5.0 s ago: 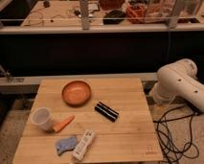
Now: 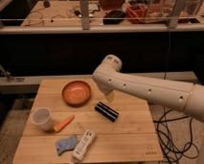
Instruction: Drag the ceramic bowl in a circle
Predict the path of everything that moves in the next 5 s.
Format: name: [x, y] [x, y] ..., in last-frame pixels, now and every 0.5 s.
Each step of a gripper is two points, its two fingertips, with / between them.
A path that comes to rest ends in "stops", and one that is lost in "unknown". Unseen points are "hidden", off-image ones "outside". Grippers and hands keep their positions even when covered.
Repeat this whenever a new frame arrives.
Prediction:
robot's right gripper: [110, 101]/[98, 84] [107, 100]/[94, 83] [105, 99]/[92, 82] [103, 98]/[90, 82] [102, 98]/[88, 83] [101, 99]/[87, 84] [100, 101]/[86, 87] [98, 102]/[84, 89] [96, 103]/[83, 91] [95, 104]/[82, 93] [91, 102]/[84, 96]

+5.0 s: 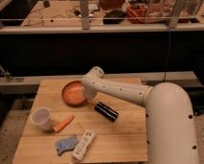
orange ceramic bowl: [76, 93] [77, 94] [78, 94] [78, 95] [79, 95] [79, 96] [80, 96] [80, 97] [81, 97] stops
robot's right gripper: [91, 102]/[84, 96] [89, 101]/[88, 99] [92, 101]/[91, 100] [94, 103]/[92, 102] [96, 103]/[94, 102] stops

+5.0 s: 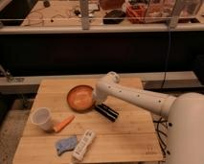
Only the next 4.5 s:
orange ceramic bowl: [82, 98] [81, 98] [80, 99] [79, 99] [79, 99] [78, 99] [77, 100] [77, 100] stops
robot's right gripper: [95, 103]/[94, 103] [95, 103]/[94, 103] [95, 103]/[94, 103] [94, 103]/[93, 103] [93, 103]/[92, 103] [92, 103]/[91, 102] stops

